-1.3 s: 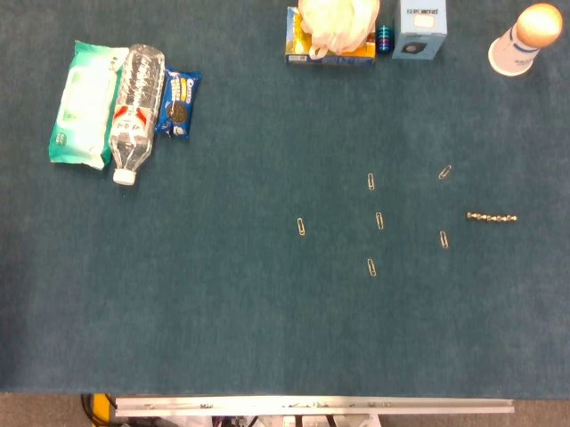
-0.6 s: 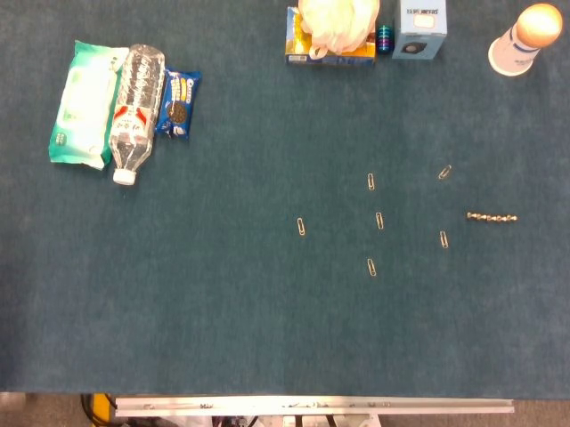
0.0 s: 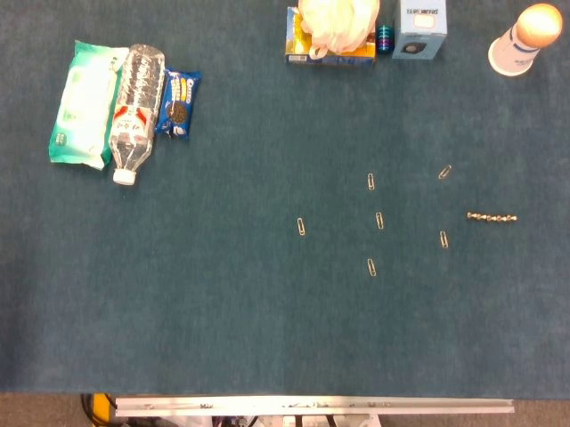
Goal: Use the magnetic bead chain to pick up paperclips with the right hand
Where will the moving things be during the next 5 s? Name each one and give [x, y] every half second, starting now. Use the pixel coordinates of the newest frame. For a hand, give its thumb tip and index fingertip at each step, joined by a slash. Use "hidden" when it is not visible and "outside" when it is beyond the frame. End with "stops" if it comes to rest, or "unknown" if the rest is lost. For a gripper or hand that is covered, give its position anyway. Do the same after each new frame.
five-fingered robot hand: outside outside outside [552, 209]/[552, 181] [541, 218]/[542, 194] [530, 222]/[529, 201] [525, 223]/[523, 204] [520, 224]/[517, 207] [514, 224]/[511, 209] [508, 224]/[505, 209] [507, 223]/[504, 211]

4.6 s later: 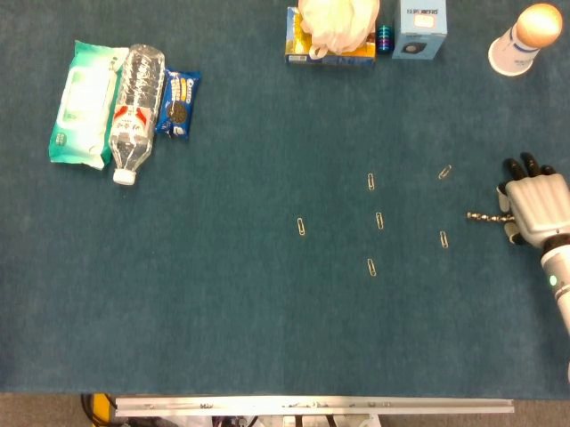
magnetic bead chain: [492, 217] [492, 217] [492, 217] [488, 217] [490, 218] [482, 226] [463, 232] [467, 218] [484, 193] [484, 177] [475, 176]
metal paperclip: [444, 239] [444, 239] [444, 239] [444, 239] [444, 239] [444, 239] [436, 239] [442, 222] [458, 193] [457, 180] [448, 179]
five-fingered robot hand: [508, 224]/[505, 210] [507, 222]/[504, 212] [506, 222]/[503, 213] [504, 222]/[501, 213] [509, 222]/[507, 213] [497, 231]/[494, 222] [475, 237]/[472, 228] [478, 225]/[475, 215] [491, 199]/[489, 189] [488, 183]/[487, 173] [479, 182]/[478, 172]

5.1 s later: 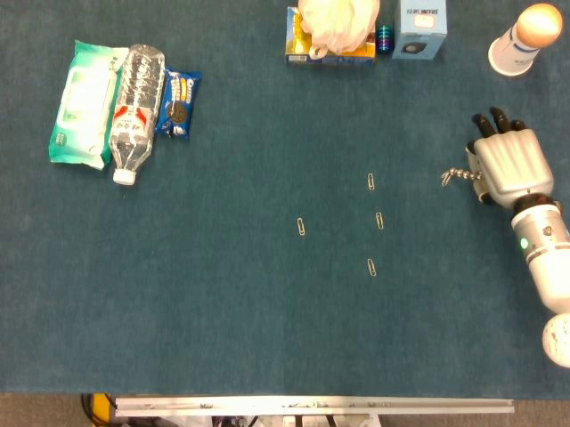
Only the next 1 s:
magnetic bead chain: [474, 176] [467, 181] [453, 197]
metal paperclip: [446, 179] [440, 184] [428, 198]
metal paperclip: [447, 173] [440, 179] [427, 194]
five-fingered robot hand: [477, 181]/[476, 172] [469, 187]/[468, 177] [463, 206]/[451, 181]

